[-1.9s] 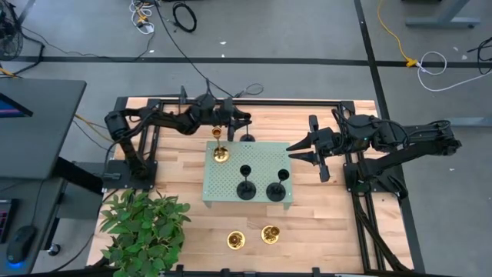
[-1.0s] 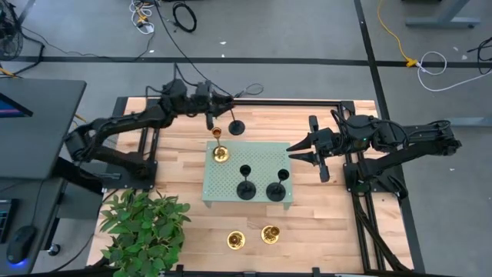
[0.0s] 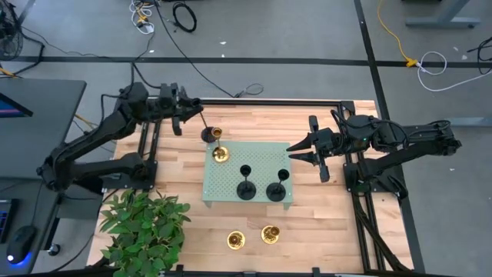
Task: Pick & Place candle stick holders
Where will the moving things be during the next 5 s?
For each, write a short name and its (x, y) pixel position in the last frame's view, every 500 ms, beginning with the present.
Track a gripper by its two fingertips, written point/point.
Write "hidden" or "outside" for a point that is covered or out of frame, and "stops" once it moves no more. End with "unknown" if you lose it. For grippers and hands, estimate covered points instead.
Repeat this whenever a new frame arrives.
black candlestick holder: (206, 124) (198, 142) (198, 168) (207, 178) (216, 187) (218, 188) (218, 187) (219, 186) stops
robot's left gripper: (204, 104)/(205, 108) (197, 122)/(196, 126) (199, 150)/(196, 155) (207, 173)/(204, 178) (216, 181)/(213, 187) (221, 176)/(219, 183) (225, 179)/(222, 185) (225, 179)/(222, 185) (224, 179)/(221, 186) (226, 173)/(223, 180) (223, 169)/(218, 181)

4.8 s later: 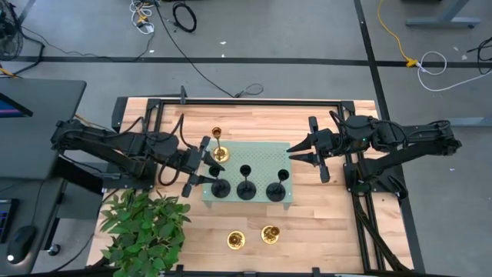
robot's left gripper: (225, 171)/(222, 181) (216, 167)/(212, 180) (199, 155)/(196, 168) (189, 152)/(187, 164) stops
robot's right gripper: (288, 157)/(287, 152) (288, 157)/(287, 152) (288, 158)/(287, 153) (288, 162)/(287, 157) (289, 187)/(288, 183) (298, 216)/(296, 212) (298, 239)/(295, 235) (290, 237)/(288, 233) (286, 242)/(280, 231) stops

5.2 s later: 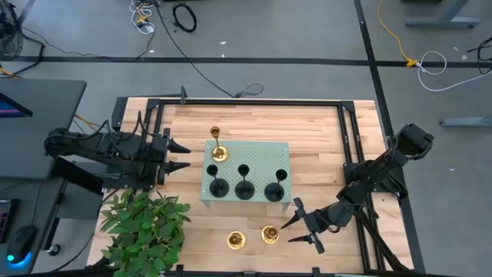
gold candlestick holder: (270, 235) (270, 235) (270, 235) (270, 235) (270, 235) (270, 235) (269, 235) (272, 235) (280, 234) (288, 233) (298, 215)
robot's right gripper: (287, 242)/(282, 229) (283, 240)/(278, 227) (275, 241)/(272, 228) (272, 239)/(269, 226) (271, 238)/(269, 227) (272, 238)/(270, 232) (271, 238)/(270, 232) (271, 242)/(269, 236) (275, 240)/(273, 234) (294, 234)/(293, 227) (307, 215)/(306, 208)

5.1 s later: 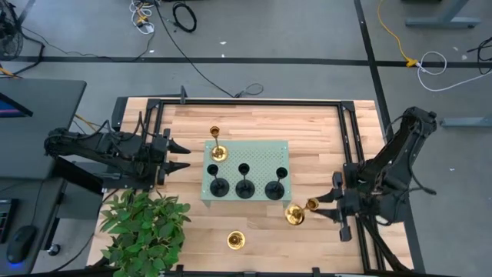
gold candlestick holder: (300, 212) (301, 176) (294, 161) (280, 152) (263, 148) (253, 147) stops
robot's right gripper: (309, 209)/(309, 203) (311, 174)/(311, 168) (302, 154)/(303, 148) (287, 145)/(287, 139) (267, 138)/(267, 133) (250, 138)/(250, 134) (249, 137)/(249, 132) (249, 138)/(249, 131) (249, 140)/(249, 133) (248, 140)/(249, 132) (249, 139)/(251, 128)

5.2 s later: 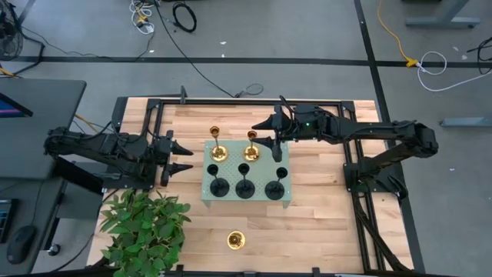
robot's right gripper: (251, 140)/(252, 128) (260, 135)/(261, 123) (293, 150)/(292, 138) (310, 202)/(304, 189) (306, 237)/(300, 224) (287, 257)/(282, 243) (268, 256)/(263, 242) (256, 251)/(252, 238) (246, 252)/(243, 239) (241, 254)/(238, 241) (239, 246)/(236, 234)

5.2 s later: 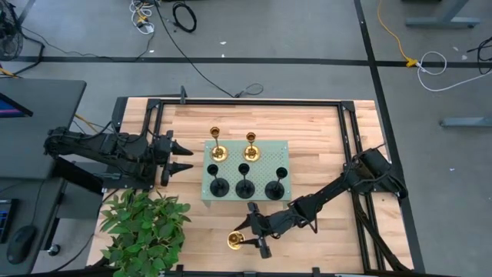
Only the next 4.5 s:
gold candlestick holder: (236, 240) (236, 240) (236, 240) (236, 241) (237, 242) (244, 239) (258, 221) (277, 208) (293, 192) (301, 181)
robot's right gripper: (238, 243)/(235, 231) (235, 246)/(231, 233) (229, 252)/(226, 239) (228, 247)/(227, 244) (228, 246)/(228, 244) (234, 244)/(234, 242) (249, 225)/(249, 224) (269, 210)/(269, 208) (285, 189)/(285, 187) (296, 165)/(296, 163)

